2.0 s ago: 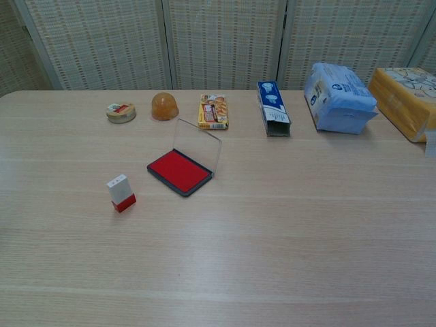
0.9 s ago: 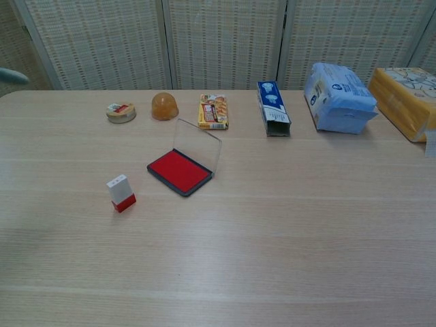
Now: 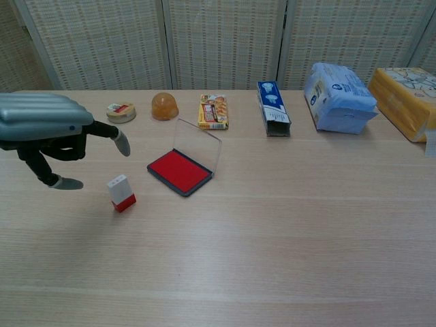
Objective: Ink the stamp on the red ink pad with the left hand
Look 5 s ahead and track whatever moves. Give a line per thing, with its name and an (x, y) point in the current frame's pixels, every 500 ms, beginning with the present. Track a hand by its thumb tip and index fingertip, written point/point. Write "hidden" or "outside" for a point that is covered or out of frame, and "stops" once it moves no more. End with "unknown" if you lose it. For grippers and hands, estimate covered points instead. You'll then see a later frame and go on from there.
white and red stamp: (121, 193) (121, 193) (121, 193) (121, 193) (121, 193) (121, 193) (121, 193) (120, 195) (117, 193) (119, 177) (140, 156)
robot hand: (82, 185)/(127, 155) (100, 190)/(144, 166) (108, 193)/(149, 170) (107, 198)/(143, 178) (109, 199)/(138, 183) (110, 199)/(133, 185) (111, 198)/(132, 185) (110, 198)/(130, 185) (107, 196)/(125, 183) (109, 179)/(126, 166) (130, 157)/(147, 145)

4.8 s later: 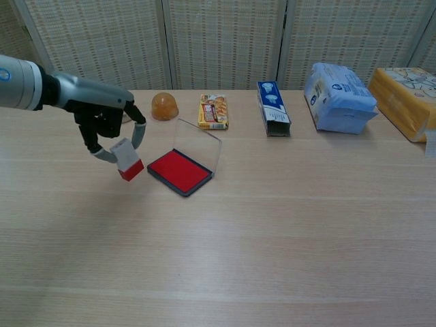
white and red stamp: (127, 159) (159, 151) (164, 150) (170, 150) (179, 155) (182, 159) (182, 162) (181, 164) (180, 165) (175, 159) (157, 154)
robot hand: (116, 161)/(134, 148) (150, 152)/(166, 140) (156, 150)/(171, 139) (162, 150)/(177, 139) (173, 155)/(187, 145) (177, 159)/(190, 149) (177, 163)/(191, 152) (176, 165)/(189, 156) (175, 167)/(188, 157) (168, 160)/(183, 150) (149, 156)/(164, 144)

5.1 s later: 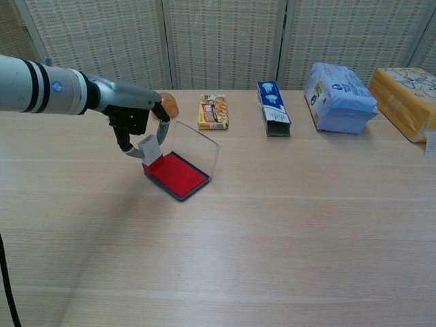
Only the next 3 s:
white and red stamp: (151, 154) (140, 163) (141, 175) (140, 182) (140, 184) (144, 182) (144, 182)
robot hand: (144, 156)/(159, 144) (132, 166)/(146, 153) (133, 178)/(148, 165) (132, 185)/(146, 171) (130, 188)/(146, 172) (124, 184)/(150, 155) (118, 158)/(141, 112)

